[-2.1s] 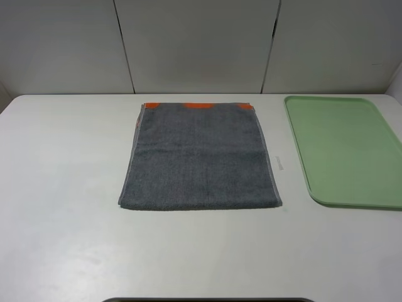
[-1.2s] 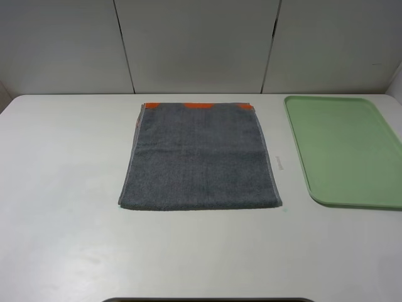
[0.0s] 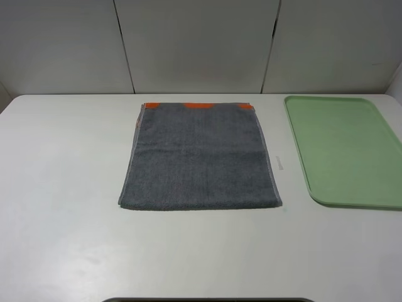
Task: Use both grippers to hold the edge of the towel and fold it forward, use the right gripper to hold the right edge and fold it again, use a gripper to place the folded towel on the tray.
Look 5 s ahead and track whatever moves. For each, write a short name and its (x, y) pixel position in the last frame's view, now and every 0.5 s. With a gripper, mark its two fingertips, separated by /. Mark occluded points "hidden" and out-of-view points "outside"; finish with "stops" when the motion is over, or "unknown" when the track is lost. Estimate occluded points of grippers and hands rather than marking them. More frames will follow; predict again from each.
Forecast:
left gripper: outside outside (59, 193)/(43, 138) (85, 202)/(78, 152) (111, 211)/(113, 166) (123, 212)/(126, 172) (132, 213)/(135, 175) (136, 216)/(140, 181) (136, 222)/(140, 186) (137, 220)/(141, 191) (140, 213)/(142, 197)
right gripper: outside outside (321, 169)/(354, 127) (304, 183)/(325, 144) (288, 197)/(297, 160) (281, 203)/(285, 167) (274, 210)/(276, 174) (265, 222)/(266, 184) (262, 225)/(263, 188) (261, 226)/(262, 190) (260, 220)/(260, 195)

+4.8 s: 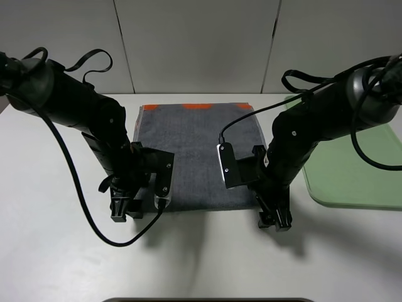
grey towel with orange pattern: (199, 158) (198, 159) (197, 159) (197, 161) (195, 165) (193, 169) stops
left gripper: (139, 216)/(141, 194) (141, 208)/(142, 201) (143, 198)/(143, 195) (142, 200)/(142, 197) (137, 207)/(138, 203) (130, 209)/(131, 205) (121, 203)/(122, 198) (116, 201)/(117, 196) (119, 186)/(120, 181) (122, 170)/(123, 167) (129, 153)/(129, 150)
right gripper: (261, 226)/(262, 191) (257, 212)/(258, 200) (255, 203)/(255, 199) (261, 198)/(261, 194) (268, 199)/(268, 194) (275, 197)/(275, 193) (283, 199)/(283, 194) (278, 173)/(278, 168) (268, 161)/(268, 157) (257, 149)/(257, 145) (250, 142)/(250, 138)

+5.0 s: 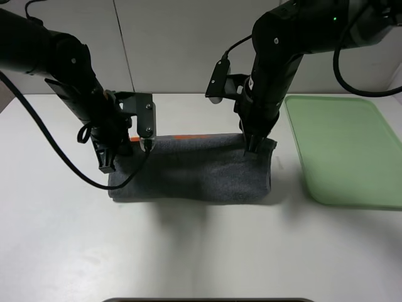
left gripper: (129, 153)/(129, 150) (133, 149)/(133, 146) (136, 143)/(136, 140) (140, 153)/(135, 131) (144, 154)/(134, 127) (130, 144)/(113, 119) (92, 126)/(57, 104) outside outside outside outside
right gripper: (250, 142)/(250, 138) (249, 139)/(249, 135) (249, 136)/(249, 133) (244, 144)/(254, 131) (241, 146)/(257, 130) (242, 145)/(262, 127) (243, 158)/(270, 131) (237, 168)/(270, 142) (235, 168)/(268, 144) (232, 167)/(266, 144) (228, 161)/(265, 144)

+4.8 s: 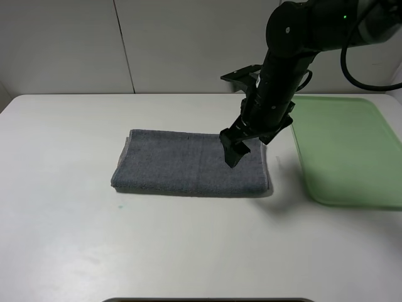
grey towel with orange pattern: (192, 164) (192, 164) (192, 164) (192, 164) (192, 164) (192, 164) (193, 164) (194, 164) (195, 164) (204, 162) (219, 156)
right gripper: (231, 167)/(265, 144) (224, 154)/(264, 144) (222, 144)/(266, 145) (237, 153)/(278, 154) (239, 164)/(279, 162) (241, 167)/(278, 164) (244, 167)/(271, 165) (246, 166)/(255, 165) (247, 166)/(252, 165) (256, 158)/(260, 156) (267, 142)/(272, 140)

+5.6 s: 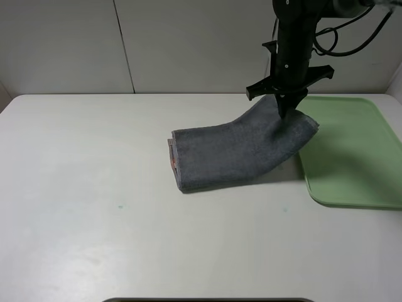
grey towel with orange pattern: (242, 146) (242, 144) (231, 150) (220, 155) (214, 155) (211, 154) stops
right gripper: (282, 118)/(286, 116) (273, 111)/(277, 109) (247, 120)/(252, 118) (221, 130)/(227, 128) (205, 130)/(212, 128) (194, 130)/(213, 131) (200, 129)/(231, 123) (208, 128)/(250, 116) (226, 139)/(265, 127) (224, 156)/(261, 145) (225, 158)/(249, 151)

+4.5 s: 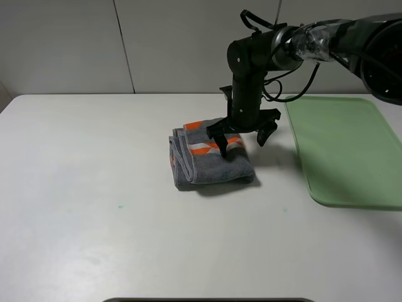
grey towel with orange pattern: (211, 154) (211, 154) (213, 154) (231, 146) (257, 138) (302, 129) (334, 126) (344, 129) (343, 134) stops
right gripper: (224, 157)/(261, 146) (225, 158)/(248, 151) (231, 155)/(237, 154) (248, 142)/(254, 140) (273, 130)/(278, 127) (318, 121)/(324, 118) (351, 122)/(356, 119) (356, 122)/(379, 120) (350, 117)/(397, 114) (350, 98)/(401, 94) (345, 66)/(401, 59)

